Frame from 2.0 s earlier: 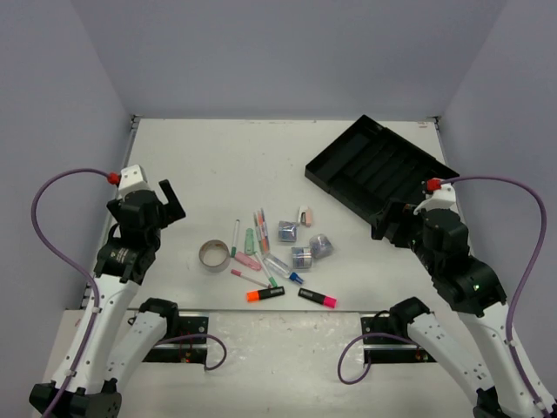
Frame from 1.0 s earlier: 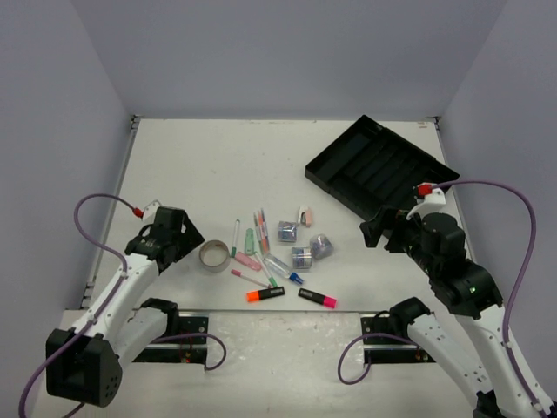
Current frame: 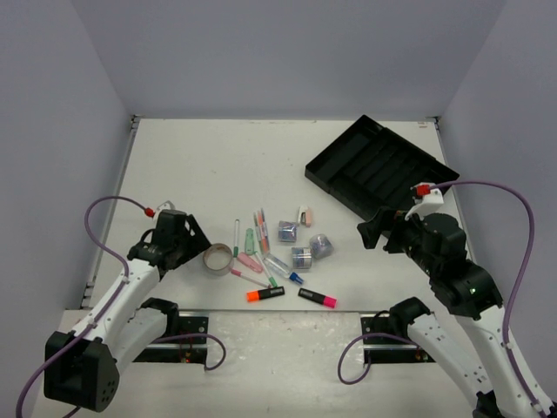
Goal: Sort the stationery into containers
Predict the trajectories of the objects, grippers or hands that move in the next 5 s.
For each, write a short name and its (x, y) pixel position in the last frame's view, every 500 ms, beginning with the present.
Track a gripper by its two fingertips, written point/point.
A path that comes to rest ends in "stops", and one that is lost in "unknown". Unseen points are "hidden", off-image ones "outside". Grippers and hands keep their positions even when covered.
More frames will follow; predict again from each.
roll of tape: (218, 259) (216, 255) (214, 251) (214, 248) (217, 246) (218, 234) (226, 219) (263, 226) (267, 222) (269, 221) (277, 212)
robot's left gripper: (187, 256)/(208, 243) (196, 255)/(208, 248) (201, 252)/(202, 251) (197, 253)/(200, 252) (202, 248)/(206, 245) (209, 247)/(209, 247) (210, 213)/(210, 213) (248, 222)/(248, 222) (254, 220)/(254, 220) (252, 215)/(259, 216) (227, 204)/(258, 202)
robot's right gripper: (359, 225)/(389, 224) (359, 224)/(389, 224) (358, 224)/(387, 223) (355, 223)/(384, 222) (352, 223)/(381, 222) (345, 222)/(372, 219) (296, 220)/(318, 213) (275, 208)/(289, 204) (276, 215)/(281, 213) (282, 214)/(282, 214) (291, 207)/(291, 207)

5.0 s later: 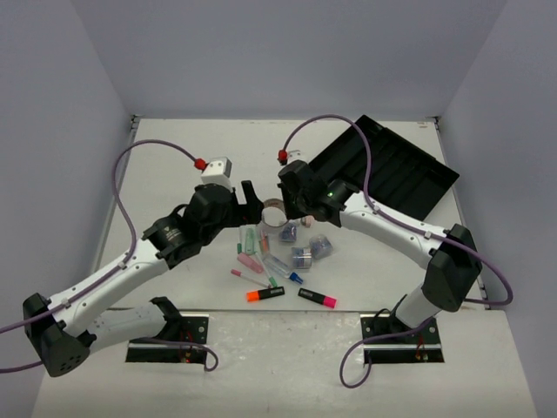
roll of tape: (274, 215) (317, 163) (331, 145) (336, 150) (338, 152) (334, 152) (336, 152) (337, 152) stops
robot's left gripper: (230, 205)/(261, 204) (182, 204)/(218, 202) (174, 218)/(209, 216) stops
robot's right gripper: (289, 208)/(289, 208) (344, 166)/(344, 166) (342, 143)/(342, 143) (350, 149)/(350, 149) (353, 151)/(353, 151) (349, 152)/(349, 152) (351, 152)/(351, 152) (352, 152)/(352, 152) stops

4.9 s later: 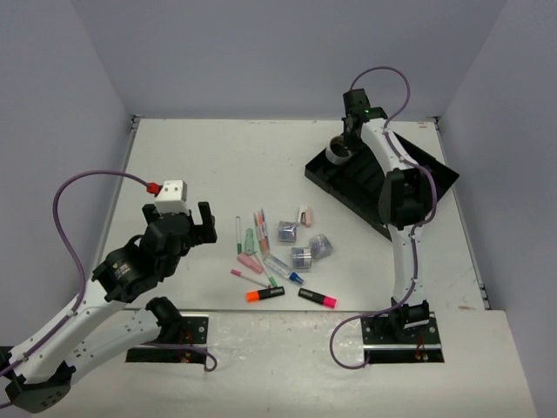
robot's right gripper: (355, 150)/(355, 150) (355, 150)/(355, 150) (351, 154)/(361, 153) (351, 159)/(360, 158) (352, 150)/(361, 150) (345, 155)/(367, 155) (305, 226)/(322, 222) (289, 246)/(313, 242) (290, 257)/(313, 254) (293, 259)/(310, 257) (311, 220)/(328, 220)

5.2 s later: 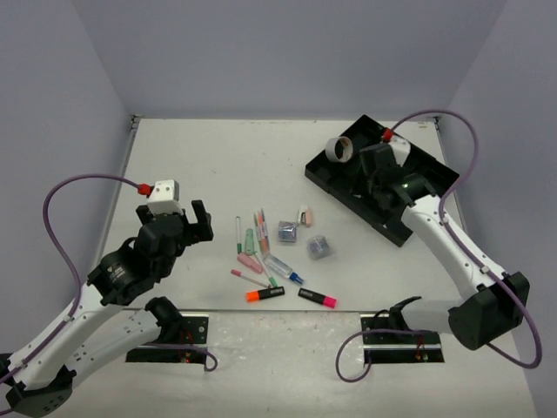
clear jar of paper clips: hidden (425, 169) (430, 177) (430, 183) (428, 186) (428, 186) (428, 186) (428, 186) hidden hidden hidden
clear jar of paper clips: (319, 247) (319, 247) (320, 246) (320, 246) (320, 246) (320, 246) (320, 247) (320, 247) (345, 230) (385, 203) (415, 190)
robot's right gripper: (359, 187)/(376, 192) (419, 162)/(434, 170) (425, 171)/(439, 179) (423, 177)/(441, 185) (387, 161)/(410, 169) (309, 214)/(332, 208) (312, 243)/(331, 237) (313, 246)/(328, 241) (317, 245)/(329, 241) (388, 194)/(400, 200) (418, 181)/(428, 189)

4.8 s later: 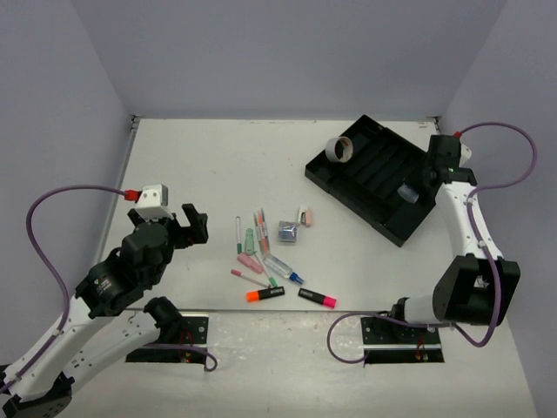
clear jar of paper clips: (409, 192) (428, 188) (424, 194) (421, 199) (420, 201) (419, 201) (419, 201) (419, 201) hidden hidden hidden
clear jar of paper clips: (287, 232) (287, 232) (287, 232) (287, 232) (287, 232) (287, 232) (287, 232) (287, 232) hidden hidden (408, 214)
robot's right gripper: (410, 183)/(420, 192) (431, 182)/(438, 193) (425, 188)/(432, 198) (422, 189)/(434, 199) (413, 183)/(431, 197) (307, 189)/(336, 191) (272, 225)/(300, 222) (284, 236)/(299, 235) (308, 206)/(324, 209) (409, 202)/(424, 211) (404, 209)/(417, 217)

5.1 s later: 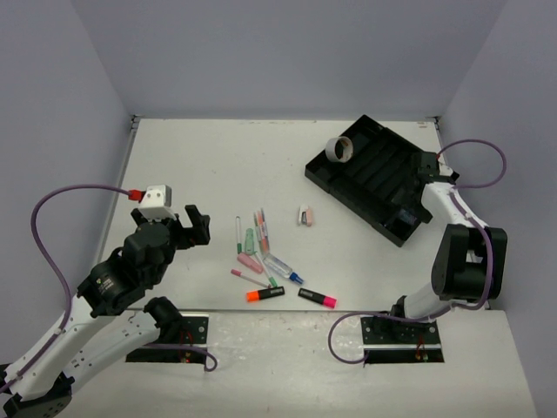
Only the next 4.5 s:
small pink and white stapler: (305, 216) (305, 216) (305, 216) (305, 216) (305, 216) (305, 216) (305, 216) (305, 216) (305, 212) (324, 211)
robot's left gripper: (173, 218)/(207, 216) (173, 218)/(207, 216) (175, 217)/(210, 216) (207, 214)/(240, 214) (282, 199)/(299, 203) (294, 209)/(306, 213) (298, 215)/(302, 216) (301, 215)/(301, 215) (299, 213)/(299, 213) (318, 218)/(318, 218)
robot's right gripper: (402, 208)/(420, 219) (378, 191)/(400, 200) (322, 207)/(343, 208) (328, 213)/(350, 214) (351, 229)/(374, 230) (353, 230)/(375, 231) (352, 231)/(374, 232) (351, 231)/(373, 232) (326, 233)/(344, 234) (318, 224)/(328, 225)

